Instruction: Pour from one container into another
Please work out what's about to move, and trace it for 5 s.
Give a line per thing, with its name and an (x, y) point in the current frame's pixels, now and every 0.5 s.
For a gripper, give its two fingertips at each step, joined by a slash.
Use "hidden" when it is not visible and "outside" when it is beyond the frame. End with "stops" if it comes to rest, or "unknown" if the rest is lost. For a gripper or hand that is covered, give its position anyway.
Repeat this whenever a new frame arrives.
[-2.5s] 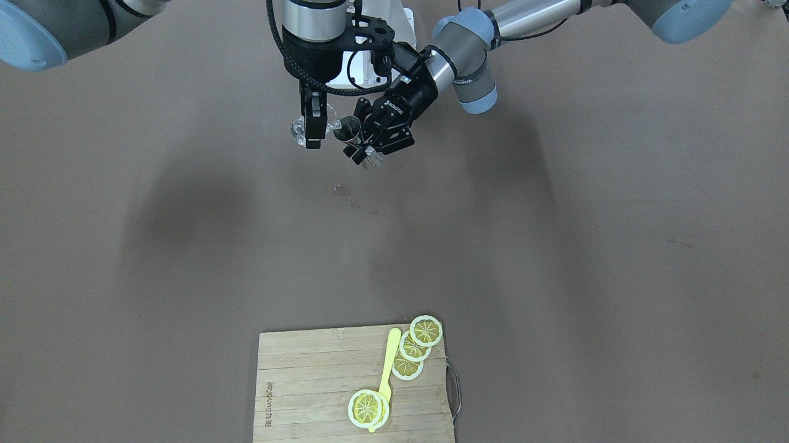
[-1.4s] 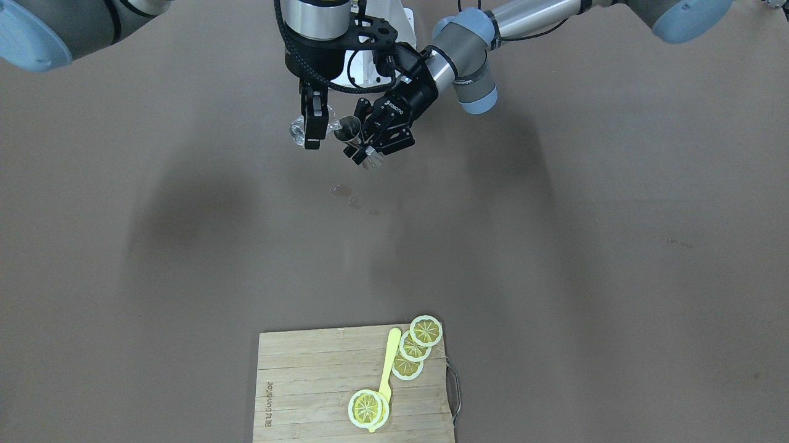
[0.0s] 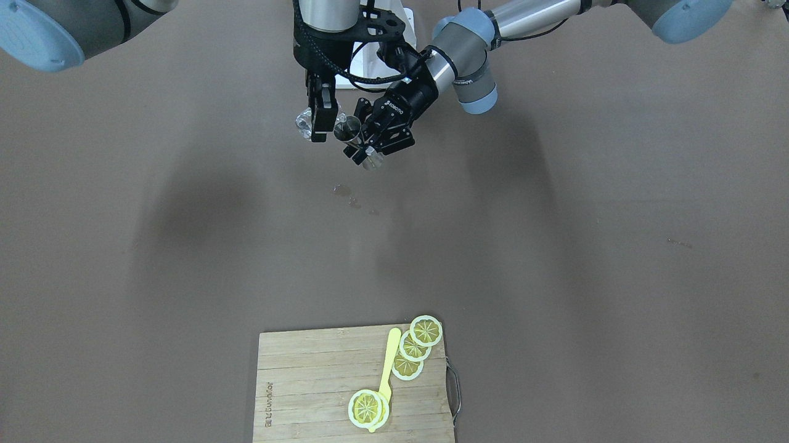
clear glass measuring cup: (320, 122) (322, 122) (323, 122) (324, 120) (320, 118) (299, 120) (256, 127) (204, 141) (137, 169) (77, 194) (62, 212)
steel double-cone jigger: (359, 141) (359, 141) (359, 141) (359, 141) (359, 141) (359, 141) (359, 141) (363, 147) (376, 163) (395, 181) (453, 208)
robot's left gripper: (353, 163)/(346, 157) (354, 163)/(347, 157) (354, 163)/(347, 157) (354, 163)/(347, 157) (354, 163)/(347, 157) (354, 164)/(347, 158) (354, 164)/(346, 158) (354, 165)/(347, 159) (365, 176)/(357, 171) (395, 211)/(385, 206) (470, 256)/(458, 252)
robot's right gripper: (315, 124)/(319, 145) (316, 125)/(320, 145) (318, 124)/(321, 145) (318, 121)/(322, 142) (322, 121)/(325, 142) (302, 125)/(304, 146) (264, 132)/(262, 154) (209, 148)/(204, 172) (142, 167)/(133, 191) (91, 197)/(80, 221) (65, 224)/(54, 248)

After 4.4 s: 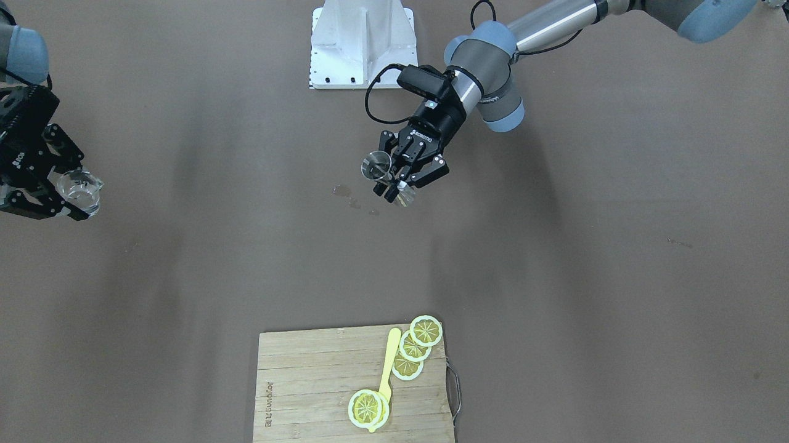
clear glass measuring cup: (79, 192) (64, 209) (49, 226) (46, 235) (48, 239) (59, 235) (70, 231) (80, 230) (90, 232) stops
steel double-cone jigger: (387, 177) (445, 204) (503, 232) (551, 231) (592, 223) (595, 225) (597, 227) (603, 218) (610, 202) (618, 188) (631, 185)
robot's left gripper: (387, 203)/(378, 197) (457, 252)/(445, 247) (510, 264)/(497, 260) (558, 268)/(545, 263) (594, 251)/(581, 246) (594, 247)/(581, 242) (590, 248)/(578, 244) (591, 243)/(579, 241) (600, 230)/(588, 230) (622, 208)/(611, 209) (640, 204)/(630, 206)
robot's right gripper: (98, 192)/(87, 216) (66, 222)/(56, 246) (63, 228)/(54, 251) (67, 224)/(57, 248) (72, 237)/(56, 261) (83, 235)/(63, 256) (90, 227)/(70, 248) (114, 228)/(97, 249) stops

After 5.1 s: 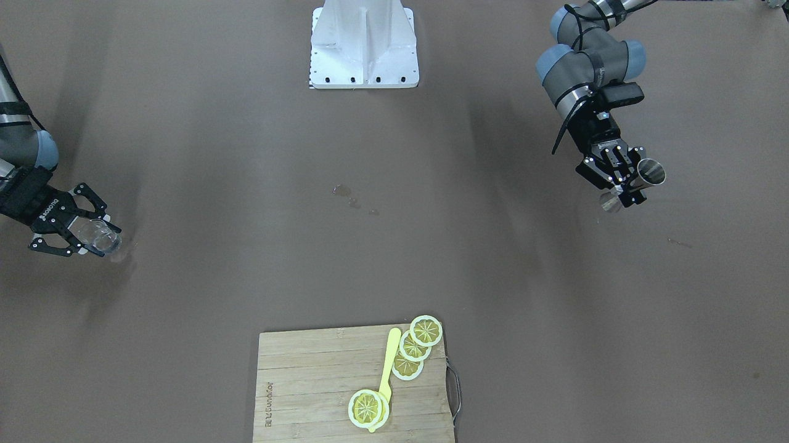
clear glass measuring cup: (95, 235) (131, 243) (164, 250) (168, 248) (172, 246) stops
steel double-cone jigger: (634, 185) (627, 186) (620, 187) (623, 184) (625, 181) (621, 180) (618, 179) (615, 178) stops
robot's left gripper: (643, 205)/(633, 207) (639, 206)/(630, 209) (624, 204)/(615, 206) (621, 202)/(612, 204) (633, 198)/(624, 200) (629, 196)/(621, 197) (626, 194)/(617, 196) (622, 193)/(613, 194) (620, 192)/(611, 194) (618, 192)/(609, 193) (623, 191)/(605, 193)
robot's right gripper: (119, 234)/(104, 255) (157, 244)/(143, 265) (185, 246)/(172, 267) (188, 245)/(176, 266) (191, 245)/(178, 265) (189, 233)/(166, 271) (179, 229)/(152, 268) (136, 227)/(99, 267) (83, 243)/(31, 277) (11, 257)/outside outside

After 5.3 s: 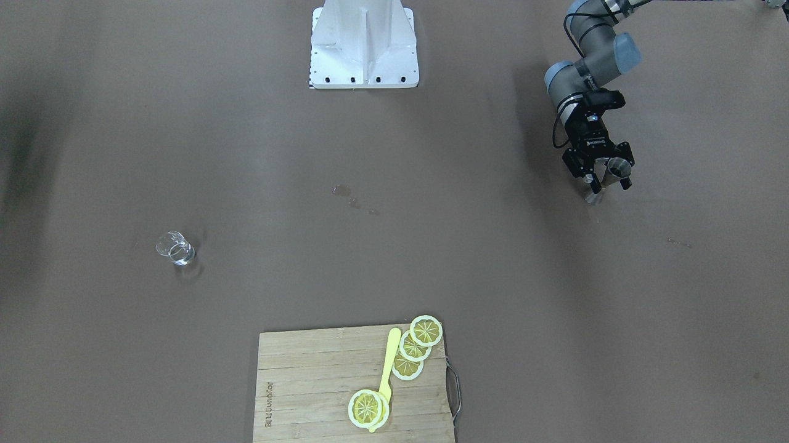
robot's left gripper: (625, 189)/(602, 193) (635, 182)/(595, 187) (629, 175)/(588, 179) (631, 169)/(590, 172) (633, 162)/(590, 163) (641, 156)/(597, 157) (639, 148)/(594, 148) (627, 140)/(581, 140) (602, 140)/(556, 142) (561, 141)/(514, 146) (540, 165)/(492, 174)

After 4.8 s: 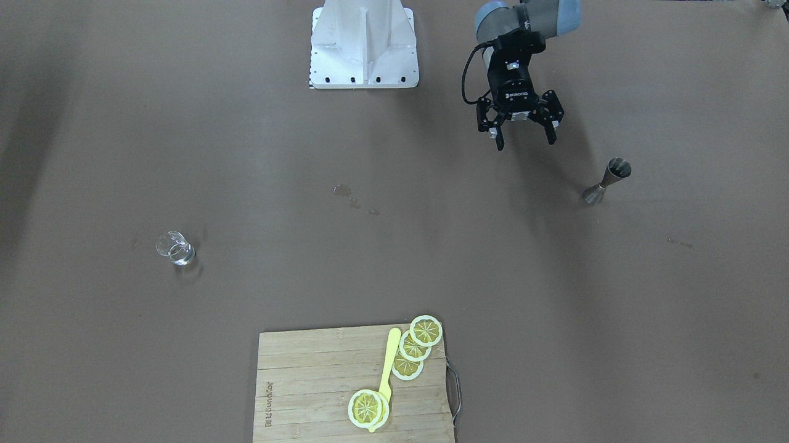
robot's left gripper: (542, 156)/(494, 163) (544, 181)/(494, 196) (546, 203)/(493, 215) (568, 230)/(506, 232) (633, 256)/(568, 246) (685, 234)/(631, 213) (748, 219)/(695, 202) outside/(753, 191) outside/(784, 163) outside/(781, 138) outside

